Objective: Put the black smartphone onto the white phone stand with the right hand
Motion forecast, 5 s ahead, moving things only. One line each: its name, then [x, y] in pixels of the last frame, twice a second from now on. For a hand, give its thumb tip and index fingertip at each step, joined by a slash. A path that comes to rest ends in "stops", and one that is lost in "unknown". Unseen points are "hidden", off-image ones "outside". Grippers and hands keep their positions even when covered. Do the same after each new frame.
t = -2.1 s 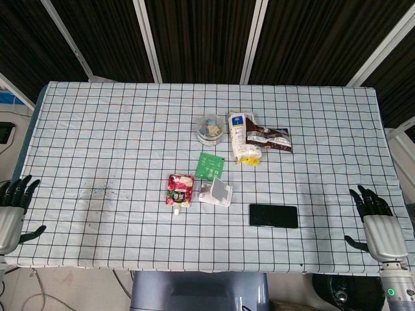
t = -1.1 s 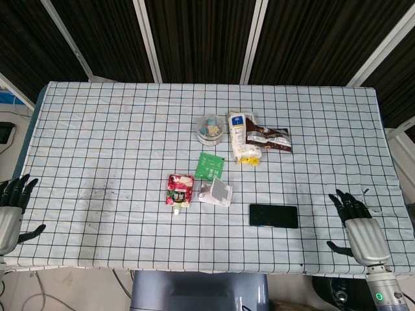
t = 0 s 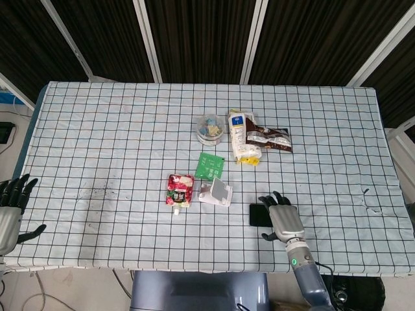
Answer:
black smartphone: [274, 216] [274, 216] [274, 216] [273, 216] [273, 215] [273, 215] [273, 215] [274, 215] [274, 212] [268, 202] [255, 189]
right hand: [262, 235]/[259, 198] [272, 232]/[271, 202] [272, 231]/[274, 203] [272, 228]/[274, 203] [272, 228]/[274, 203] [272, 228]/[273, 203] [272, 228]/[273, 203] [272, 228]/[274, 202] [272, 225]/[275, 200] [264, 215]/[269, 190] [251, 203]/[257, 179]

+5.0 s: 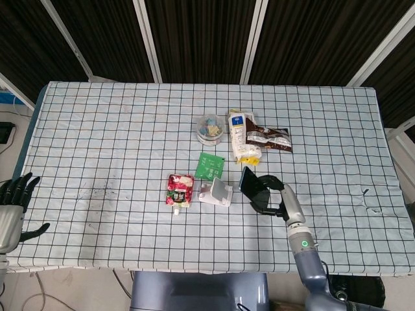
black smartphone: [255, 189] [238, 188] [226, 187] [227, 183] [224, 183] [223, 183] [224, 183] [223, 184] stops
right hand: [251, 203]/[257, 179] [233, 201]/[237, 178] [222, 200]/[227, 178] [221, 195]/[226, 174] [219, 195]/[224, 175] [218, 195]/[222, 175] [217, 196]/[222, 176] [217, 196]/[222, 177] [217, 198]/[221, 178] [216, 200]/[223, 179] [217, 199]/[226, 176]

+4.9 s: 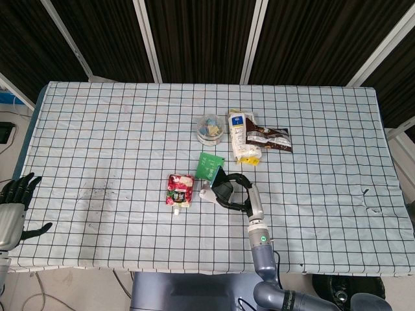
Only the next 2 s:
right hand: [217, 199]/[224, 178] [217, 200]/[231, 170] [223, 204]/[245, 167] [259, 210]/[277, 168] [298, 217]/[311, 170]

